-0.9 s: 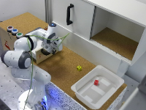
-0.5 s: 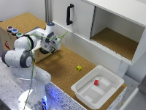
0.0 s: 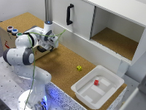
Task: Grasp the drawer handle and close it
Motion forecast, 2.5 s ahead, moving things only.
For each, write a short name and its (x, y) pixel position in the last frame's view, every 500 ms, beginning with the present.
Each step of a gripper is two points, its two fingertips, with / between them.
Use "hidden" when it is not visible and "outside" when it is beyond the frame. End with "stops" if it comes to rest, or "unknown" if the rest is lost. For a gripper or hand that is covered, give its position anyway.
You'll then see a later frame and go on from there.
wooden drawer with black handle: (40, 45) (38, 44) (36, 42) (34, 41) (33, 40) (33, 40)
gripper: (51, 46)/(49, 45) (48, 45)/(47, 44) (45, 42)/(43, 42) (43, 39)/(40, 37) (45, 36)/(39, 32) (50, 38)/(44, 34)

